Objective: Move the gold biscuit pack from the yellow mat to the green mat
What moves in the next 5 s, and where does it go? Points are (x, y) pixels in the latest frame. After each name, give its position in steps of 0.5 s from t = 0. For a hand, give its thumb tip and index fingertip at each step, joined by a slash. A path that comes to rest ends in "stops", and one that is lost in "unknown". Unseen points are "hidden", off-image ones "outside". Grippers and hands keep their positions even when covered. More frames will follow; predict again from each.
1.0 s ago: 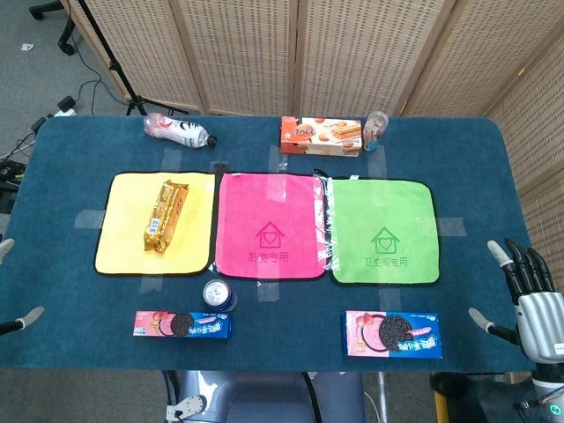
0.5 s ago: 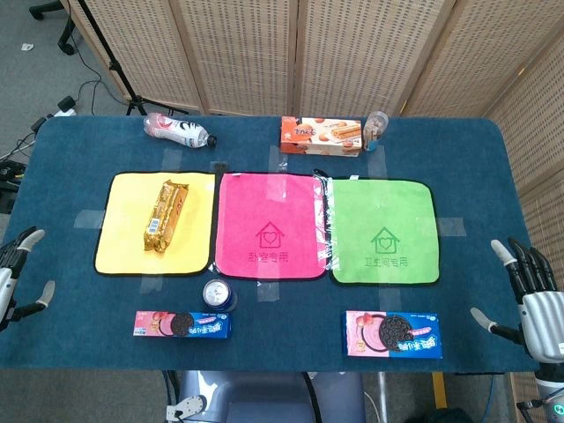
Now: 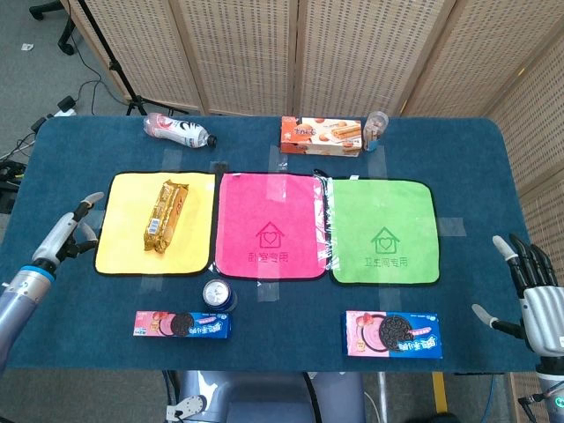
gold biscuit pack: (166, 216) (166, 216) (171, 216) (196, 218) (235, 223) (253, 226) stops
left hand: (81, 224)/(103, 194) (112, 211)/(129, 186) (142, 213)/(159, 192) (178, 218)/(195, 197) (219, 224)/(237, 204) (232, 227)/(242, 194) (217, 231)/(204, 167) (111, 249)/(92, 182) (65, 267)/(34, 201) (66, 264)/(36, 200) (66, 262)/(36, 198)
right hand: (473, 306)/(494, 237) (472, 303)/(493, 234) (474, 302)/(495, 233) (476, 301)/(497, 232) (476, 300)/(498, 231) (474, 299)/(494, 232) (468, 299)/(486, 231) (431, 282)/(420, 218) (333, 254)/(302, 225) (271, 246)/(246, 226) (248, 237)/(229, 221)

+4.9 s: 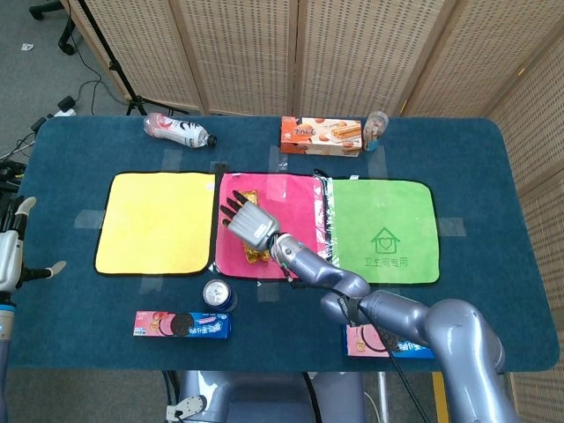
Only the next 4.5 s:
gold biscuit pack: (253, 226) (272, 230) (333, 248) (346, 256) (347, 256) (347, 256) (347, 256) (363, 247) (378, 239) (381, 238)
left hand: (65, 262)/(34, 198) (71, 263)/(44, 199) (80, 268)/(56, 203) (85, 269)/(63, 205) (86, 270)/(63, 206) (86, 273)/(65, 208) (86, 272)/(65, 207) (87, 272)/(66, 208) (87, 273)/(68, 209) (79, 277)/(58, 212)
right hand: (243, 238)/(223, 221) (268, 234)/(255, 221) (330, 241)/(319, 226) (370, 248)/(359, 237) (381, 246)/(363, 230) (358, 286)/(338, 280) (343, 285)/(325, 280) (354, 258)/(340, 249) (368, 247)/(350, 233) (406, 252)/(388, 213)

